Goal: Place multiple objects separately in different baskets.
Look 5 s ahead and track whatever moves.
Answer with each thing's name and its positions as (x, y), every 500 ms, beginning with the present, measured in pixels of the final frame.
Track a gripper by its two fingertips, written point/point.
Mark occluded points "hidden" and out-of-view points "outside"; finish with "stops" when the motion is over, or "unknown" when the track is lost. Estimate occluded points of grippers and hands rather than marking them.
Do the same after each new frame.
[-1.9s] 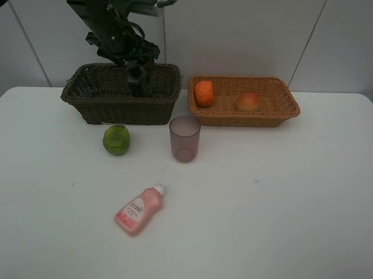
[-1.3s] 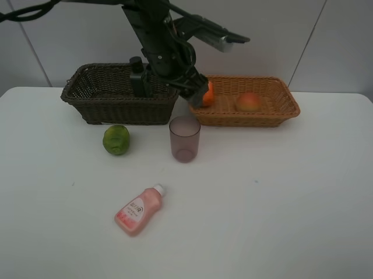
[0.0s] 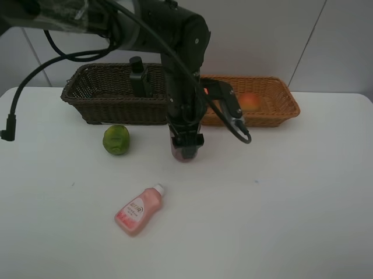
translucent purple cup: (185, 138) (185, 138) (186, 138) (190, 138) (190, 138) (179, 123) (138, 93) (85, 64) (77, 63) (94, 78) (104, 88)
black robot gripper: (180, 140)/(189, 158) (184, 145)/(193, 165) (189, 151)/(196, 169) (196, 162)/(198, 169) (196, 162)/(198, 169) (186, 140)/(189, 145) (151, 104)/(155, 108) (103, 72)/(107, 75) (93, 66)/(97, 68) (103, 79)/(107, 80) (108, 89)/(114, 90)

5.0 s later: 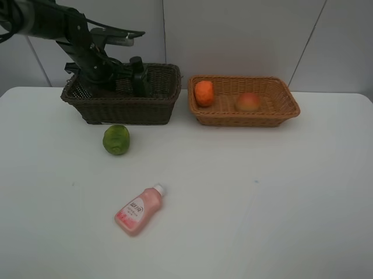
black robot gripper: (108, 90)/(114, 91) (99, 83)/(116, 84) (89, 76)/(119, 78) (95, 94)/(129, 102) (106, 120)/(141, 135) (116, 143)/(150, 164) (125, 163)/(155, 188) (127, 177)/(158, 200) (128, 189)/(161, 210) (126, 194)/(160, 215) (125, 197)/(158, 218)

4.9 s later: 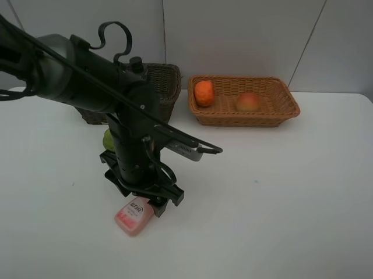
black robot gripper: (125, 196)/(159, 217) (124, 200)/(156, 222) (123, 203)/(153, 226) (123, 203)/(153, 226) (123, 202)/(151, 224) (128, 205)/(147, 221) (129, 202)/(145, 214) (133, 194)/(141, 200) (136, 186)/(142, 191) (131, 183)/(148, 201) (129, 184)/(153, 210)

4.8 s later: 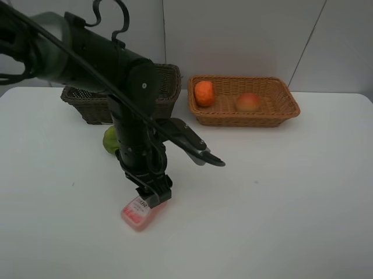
pink bottle with white cap: (146, 206) (146, 206) (146, 206) (144, 206) (144, 206) (146, 197) (159, 162) (140, 104) (120, 58) (115, 65) (113, 79)
black robot gripper: (128, 181)/(152, 208) (131, 187)/(154, 213) (134, 193)/(157, 218) (137, 197)/(155, 217) (138, 198)/(154, 216) (140, 189)/(157, 208) (151, 153)/(170, 171) (129, 96)/(151, 107) (108, 52)/(131, 57) (106, 65)/(128, 68) (101, 76)/(124, 77)

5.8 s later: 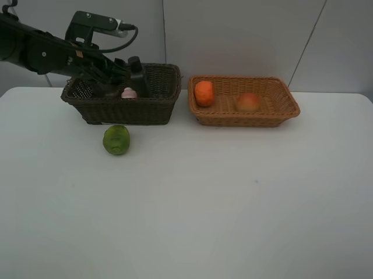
green round fruit: (117, 140) (117, 140) (117, 140) (117, 140) (117, 140) (117, 140) (117, 140) (117, 140) (117, 139) (118, 137) (121, 125)
black robot gripper: (98, 81)/(126, 73) (92, 85)/(124, 83) (76, 114)/(113, 117) (81, 141)/(117, 138) (85, 137)/(121, 134) (93, 138)/(129, 136) (99, 139)/(133, 139) (101, 142)/(133, 143) (103, 141)/(132, 142) (103, 138)/(132, 139) (106, 124)/(137, 127)

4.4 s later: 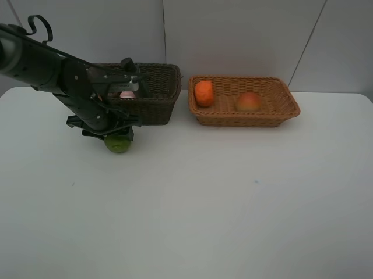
green round fruit: (118, 138) (118, 127) (166, 106) (205, 90) (228, 79) (231, 87) (231, 87) (227, 103) stops
black robot gripper: (104, 140)/(132, 141) (103, 127)/(133, 129) (150, 104)/(181, 108) (192, 89)/(217, 98) (220, 81)/(234, 98) (226, 91)/(234, 110) (226, 90)/(235, 109) (233, 78)/(236, 100) (152, 72)/(172, 87) (71, 66)/(109, 74) (9, 62)/(61, 64)

